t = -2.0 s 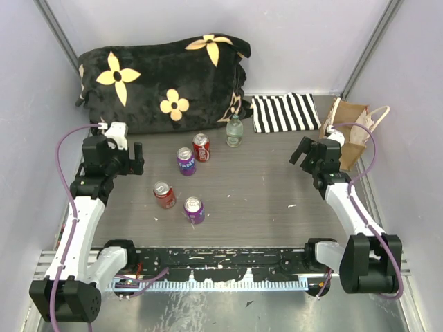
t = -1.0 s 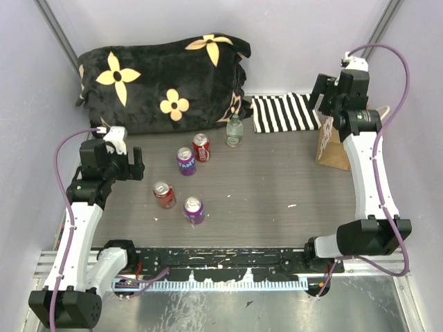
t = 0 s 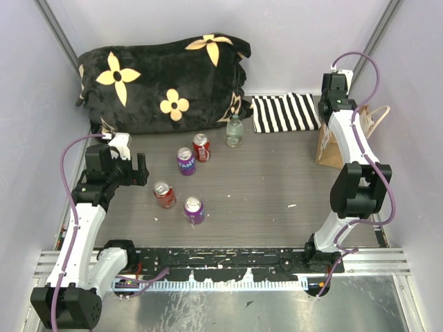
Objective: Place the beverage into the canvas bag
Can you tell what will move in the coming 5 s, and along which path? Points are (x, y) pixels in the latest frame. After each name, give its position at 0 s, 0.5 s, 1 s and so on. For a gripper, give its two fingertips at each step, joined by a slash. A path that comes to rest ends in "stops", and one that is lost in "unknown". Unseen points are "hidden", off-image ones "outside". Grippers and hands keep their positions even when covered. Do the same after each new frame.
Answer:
brown canvas bag: (345, 135) (333, 153) (301, 168) (280, 173) (266, 175) (256, 177) (247, 179) stops
robot's right gripper: (333, 115)/(334, 115) (314, 133)/(315, 133) (286, 148)/(288, 148) (250, 162)/(252, 162) (234, 166)/(236, 166) (220, 168)/(222, 167) (215, 170)/(216, 169) (206, 166)/(230, 162) (227, 130)/(252, 130) (224, 117)/(245, 115) (221, 116)/(241, 113)

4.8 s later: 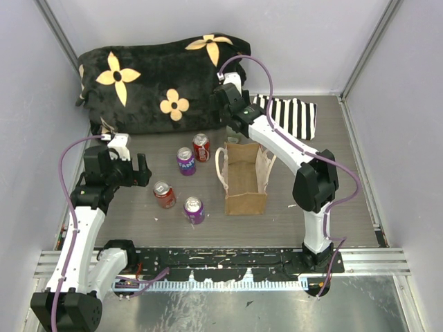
robot's right gripper: (220, 116)/(241, 113) (226, 123)/(246, 121) (227, 122)/(240, 122) (227, 121)/(241, 120) (226, 123)/(243, 122) (225, 122)/(243, 121) (225, 120)/(244, 120) (225, 119)/(243, 118) (227, 117)/(240, 116) (230, 115)/(238, 115) (231, 115)/(239, 115)

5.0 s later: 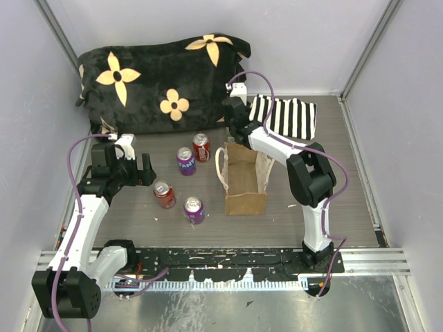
clear glass bottle: (235, 131) (236, 128) (237, 124) (241, 116) (246, 117) (247, 139) (246, 158) (242, 160) (238, 162) stops
robot's right gripper: (231, 115)/(239, 115) (233, 112)/(240, 112) (235, 105)/(243, 104) (238, 99)/(247, 98) (244, 93)/(253, 92) (237, 124)/(246, 121) (241, 139)/(249, 137) (236, 142)/(244, 140) (232, 143)/(241, 141) (230, 144)/(238, 142) (231, 148)/(239, 146)

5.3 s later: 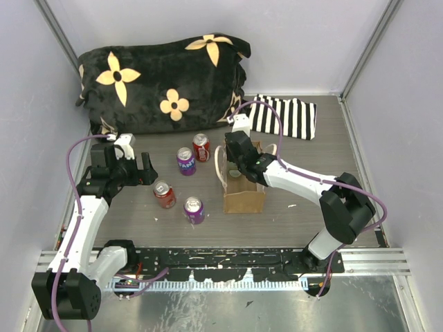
red cola can: (201, 148) (201, 148) (201, 148) (201, 148) (201, 148) (201, 148) (202, 148) (202, 147) (204, 132) (217, 110) (247, 133)
robot's right gripper: (231, 147)/(238, 146) (224, 143)/(243, 140) (222, 129)/(243, 127) (186, 101)/(205, 97) (189, 138)/(205, 132) (191, 143)/(207, 138) (193, 149)/(210, 143) (194, 151)/(210, 145) (192, 136)/(208, 130) (212, 93)/(233, 90) (242, 129)/(263, 126)

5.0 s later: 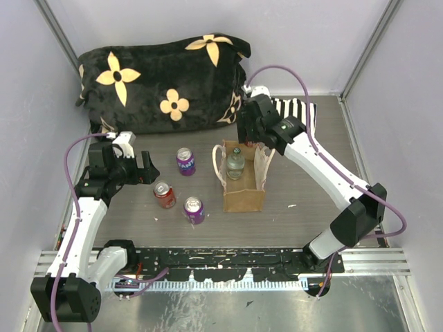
red cola can: (250, 135) (252, 145) (254, 151) (253, 159) (253, 163) (252, 166) (251, 168) stops
robot's right gripper: (243, 134)/(263, 130) (248, 145)/(268, 143) (247, 149)/(267, 147) (246, 159)/(265, 156) (244, 163)/(263, 160) (243, 167)/(261, 164) (243, 168)/(261, 165) (242, 167)/(262, 163) (243, 164)/(263, 160) stops

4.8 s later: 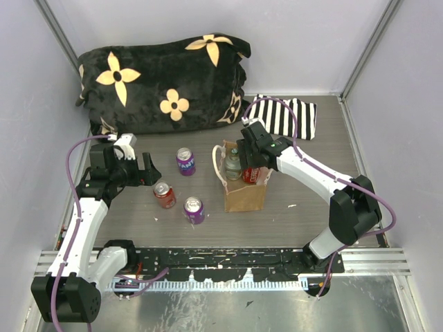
robot's left gripper: (139, 174)/(160, 174) (139, 174)/(160, 174) (139, 173)/(160, 174) (139, 173)/(160, 174) (139, 173)/(160, 174) (139, 173)/(160, 174) (139, 173)/(160, 174) (139, 173)/(160, 174) (139, 173)/(160, 174) (141, 171)/(162, 175) (151, 157)/(170, 166)
robot's right gripper: (245, 164)/(262, 161) (245, 165)/(262, 162) (245, 166)/(262, 163) (245, 169)/(264, 165) (246, 169)/(262, 166) (246, 169)/(261, 165) (245, 168)/(260, 164) (243, 172)/(262, 166) (242, 163)/(263, 158) (238, 142)/(260, 137) (261, 115)/(287, 115)

